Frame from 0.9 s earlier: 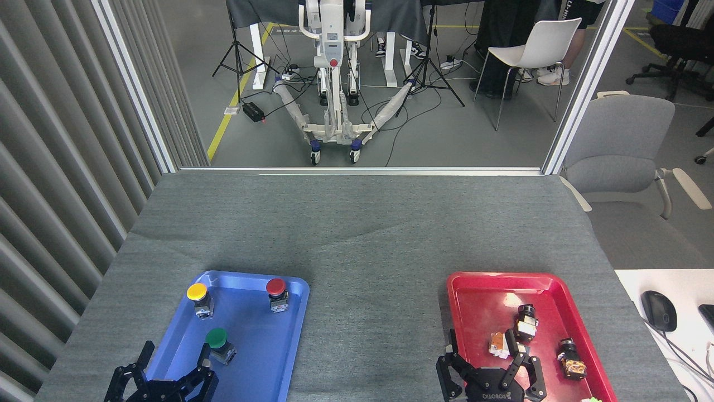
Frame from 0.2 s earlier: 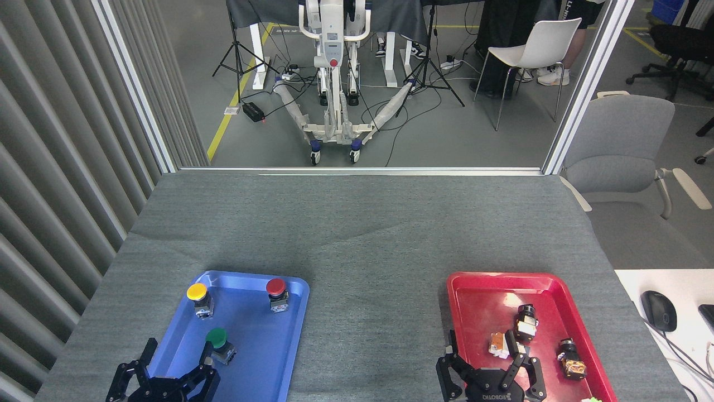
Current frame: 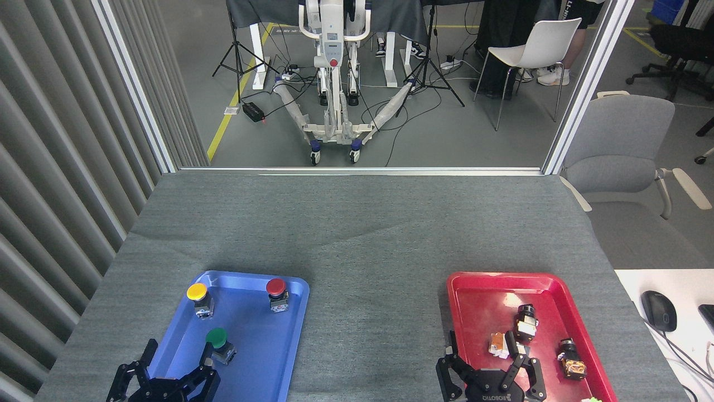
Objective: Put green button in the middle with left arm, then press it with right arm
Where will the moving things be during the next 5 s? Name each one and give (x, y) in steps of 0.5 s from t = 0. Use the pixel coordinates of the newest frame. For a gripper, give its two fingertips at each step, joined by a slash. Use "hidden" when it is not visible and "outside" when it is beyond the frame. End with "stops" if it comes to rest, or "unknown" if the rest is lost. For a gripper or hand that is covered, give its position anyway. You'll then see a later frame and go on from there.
green push button: (221, 345) (221, 345) (221, 345) (221, 345) (221, 345) (222, 345) (225, 344) (277, 328) (367, 314) (392, 336) (390, 348)
robot's left gripper: (154, 336)/(205, 338) (157, 336)/(208, 339) (160, 339)/(210, 342) (177, 341)/(223, 345) (180, 353)/(226, 353) (194, 340)/(235, 340) (208, 332)/(227, 332) (252, 314)/(252, 314) (381, 296)/(381, 296) (401, 324)/(401, 324) (385, 323)/(404, 343)

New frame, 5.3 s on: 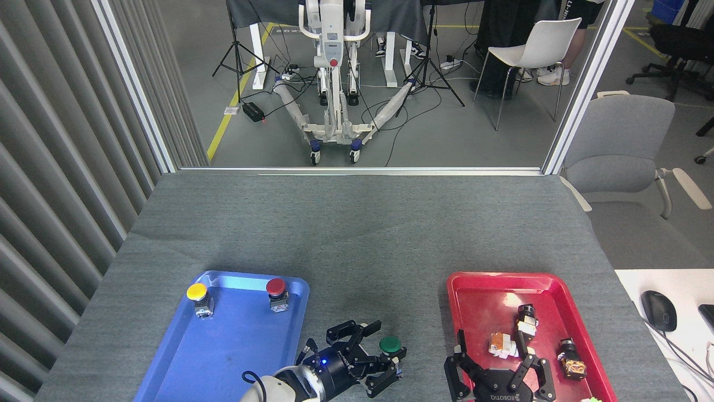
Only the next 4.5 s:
green push button: (390, 354) (398, 374) stops
robot's left gripper: (380, 319)/(406, 346) (372, 300)/(403, 329) (241, 313)/(289, 320) (171, 344)/(224, 341) (168, 345)/(221, 341) (168, 344)/(221, 341) (166, 342)/(219, 338) (153, 341)/(207, 334) (163, 337)/(216, 334) (173, 329)/(225, 329)
robot's right gripper: (515, 331)/(461, 330) (514, 331)/(461, 330) (482, 326)/(448, 330) (402, 345)/(402, 345) (394, 369)/(394, 369) (440, 343)/(390, 352) (506, 341)/(452, 342) (519, 348)/(464, 348) (523, 350)/(468, 350) (540, 355)/(485, 352)

